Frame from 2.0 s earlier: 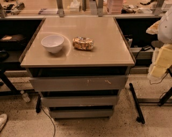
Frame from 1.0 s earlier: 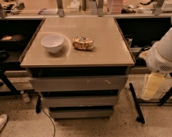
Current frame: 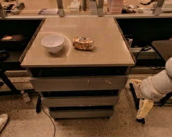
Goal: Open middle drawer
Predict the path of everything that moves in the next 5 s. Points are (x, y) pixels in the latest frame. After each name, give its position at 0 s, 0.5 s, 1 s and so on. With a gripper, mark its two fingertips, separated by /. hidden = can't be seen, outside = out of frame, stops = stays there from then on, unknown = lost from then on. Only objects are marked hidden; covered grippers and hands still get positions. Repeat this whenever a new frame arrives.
robot gripper: (130, 80)/(139, 118) (127, 83)/(136, 121) (124, 86)/(134, 123) (117, 93)/(122, 129) (110, 96)/(113, 129) (110, 95)/(112, 128) (109, 92)/(109, 123) (107, 91)/(107, 120) (105, 92)/(106, 120) (103, 92)/(104, 119) (102, 90)/(102, 117)

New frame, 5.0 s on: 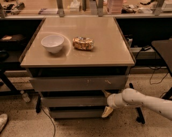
grey drawer: (80, 98) (80, 98) (80, 98) (80, 99) (80, 99) (80, 103) (79, 105) (79, 105) (79, 105) (79, 105) (80, 107)
robot gripper: (102, 90)/(102, 117) (102, 90)/(101, 117) (101, 91)/(101, 117) (101, 92)/(100, 115) (100, 94)/(98, 109) (101, 104)/(101, 113) (101, 107)/(101, 113) (102, 106)/(101, 113) (102, 106)/(101, 113) (106, 105)/(107, 126) (109, 113)/(110, 132)

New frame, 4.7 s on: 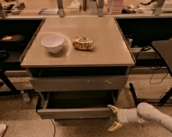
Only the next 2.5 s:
grey drawer: (79, 105) (80, 109) (80, 113) (80, 116) stops
robot gripper: (107, 105)/(108, 130) (110, 117)/(111, 133) (113, 129)/(113, 135) (114, 136)/(114, 136) (113, 134)/(113, 136) (111, 133)/(112, 136)

